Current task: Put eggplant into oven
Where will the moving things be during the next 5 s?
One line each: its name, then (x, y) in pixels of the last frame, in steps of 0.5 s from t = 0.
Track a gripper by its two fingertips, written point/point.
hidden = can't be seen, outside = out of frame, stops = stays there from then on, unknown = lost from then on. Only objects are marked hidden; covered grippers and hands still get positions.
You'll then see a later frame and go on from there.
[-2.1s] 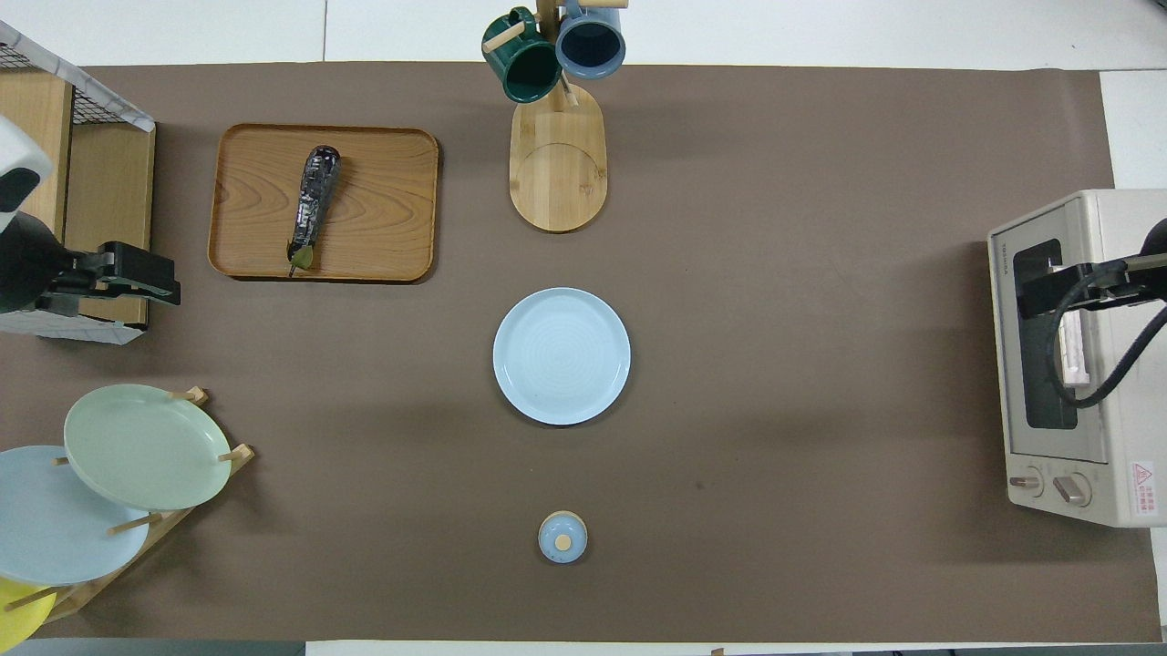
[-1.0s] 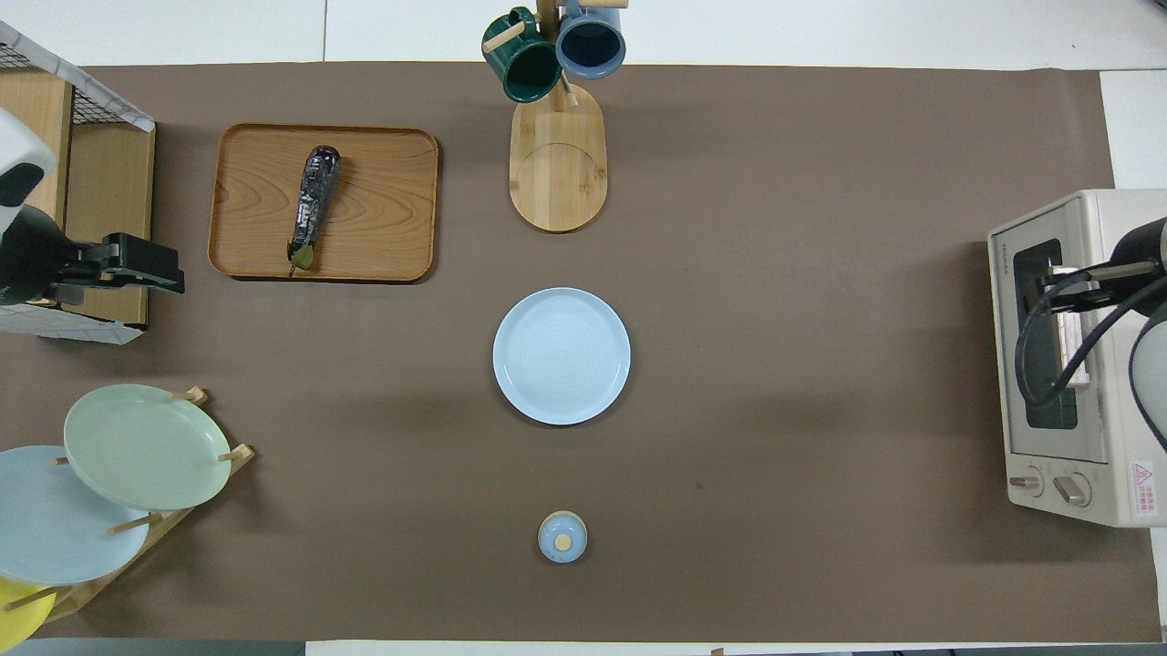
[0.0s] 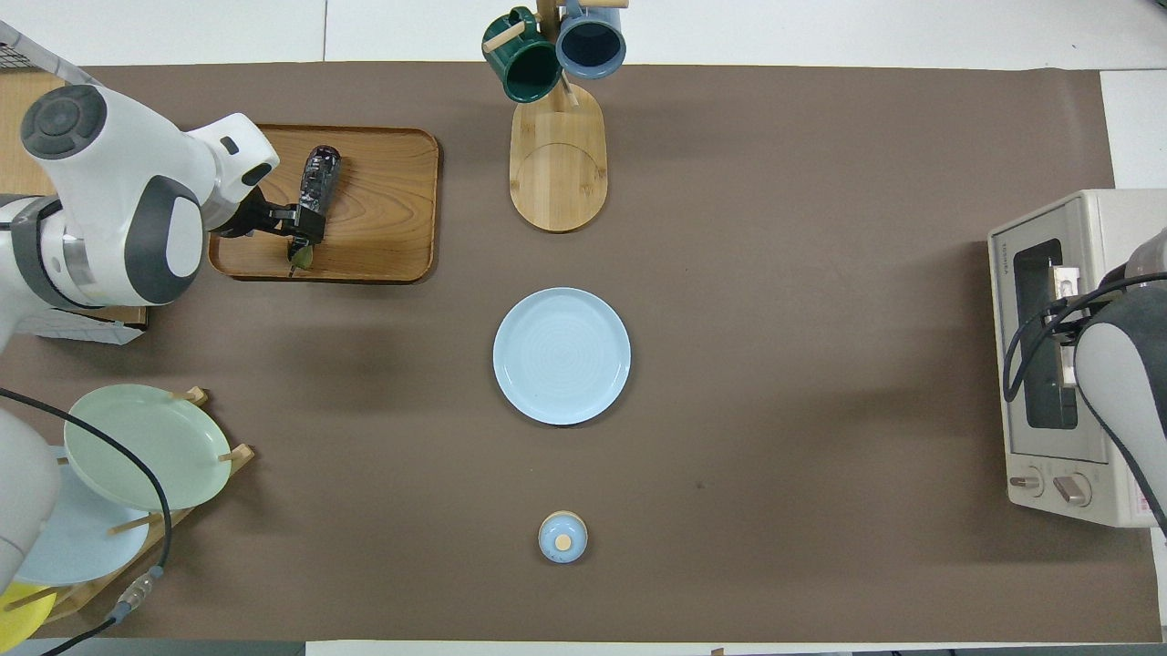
dark purple eggplant: (314, 208) (314, 208) (323, 208) (319, 208) (372, 241) (503, 318) (558, 363) (558, 363) (558, 363) hidden (555, 361)
oven door with glass window: (1047, 333) (1039, 333) (1004, 333) (967, 337) (951, 340) stops
robot's left gripper: (311, 232)/(248, 226) (336, 227)/(279, 218) (323, 226)/(305, 223) (323, 226)/(305, 224) (346, 251)/(326, 252) (537, 346)/(516, 347) (563, 380)/(544, 382) (551, 341)/(486, 352) (377, 242)/(304, 257) (250, 243)/(170, 254) (216, 282)/(128, 292)
robot's right gripper: (1067, 335)/(1066, 335) (1059, 340)/(1058, 340) (969, 341)/(968, 341) (896, 328)/(896, 328) (876, 330)/(875, 330) (843, 314)/(842, 314) (827, 308)/(825, 308) (822, 305)/(807, 308) (663, 301)/(644, 304) (511, 325)/(480, 330) (511, 348)/(486, 353)

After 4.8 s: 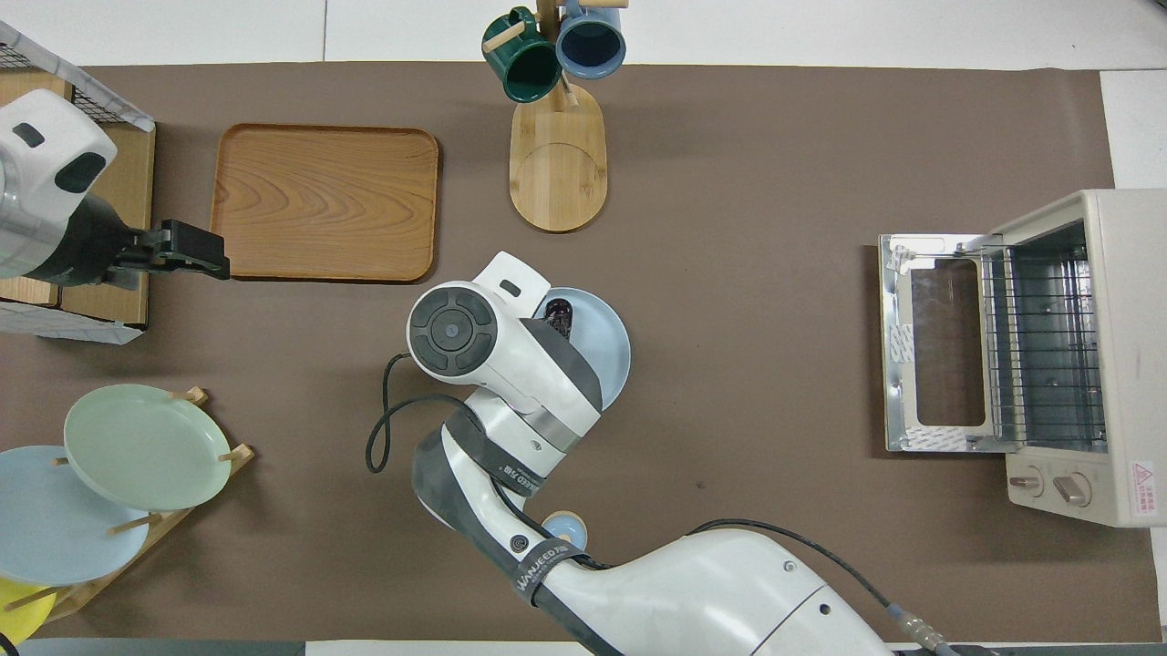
dark purple eggplant: (558, 363) (551, 359) (642, 323) hidden hidden hidden hidden (1043, 321) (1043, 321) (1043, 321) hidden
light blue plate: (562, 355) (558, 352) (650, 319) (858, 315) hidden hidden hidden (1047, 335) (1047, 335) (1047, 335) (1065, 337)
robot's left gripper: (218, 265)/(132, 276) (213, 320)/(123, 327) (211, 320)/(113, 321) (217, 306)/(122, 307) (224, 305)/(129, 306) (223, 305)/(129, 305) (222, 305)/(127, 305) stops
robot's right gripper: (510, 337)/(482, 342) (498, 365)/(493, 366) (583, 330)/(581, 331) (775, 314)/(773, 314) (926, 344)/(924, 344) (968, 348)/(965, 348) (990, 339)/(960, 348) (859, 323)/(858, 323) (853, 336)/(852, 336) (868, 338)/(867, 338) (893, 327)/(892, 327)

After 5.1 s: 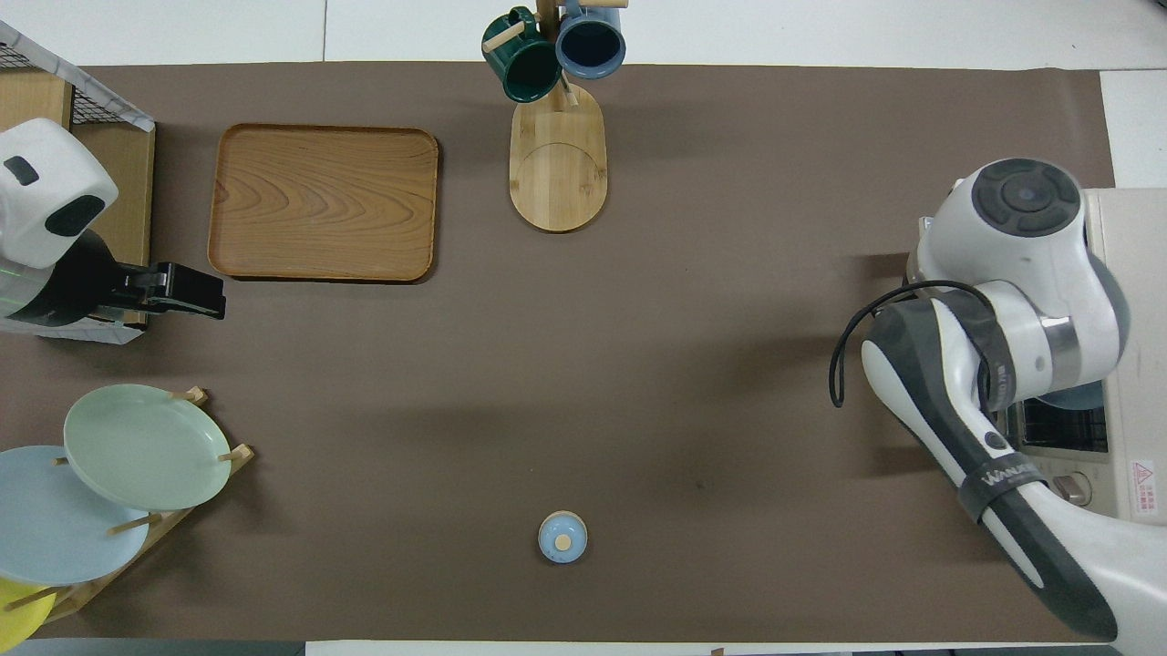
light blue plate: (1069, 337) hidden (1101, 337) stops
oven door with glass window: (968, 337) (1021, 333) (1046, 333) stops
robot's right gripper: (910, 316)/(909, 316) (1009, 297)/(1009, 297) (1065, 289)/(1049, 294) (1087, 273)/(1043, 285) (1115, 271)/(1036, 292) (1148, 285)/(1053, 303) (1149, 290)/(1053, 306) (1130, 281)/(1035, 300) (1143, 280)/(1049, 293) stops

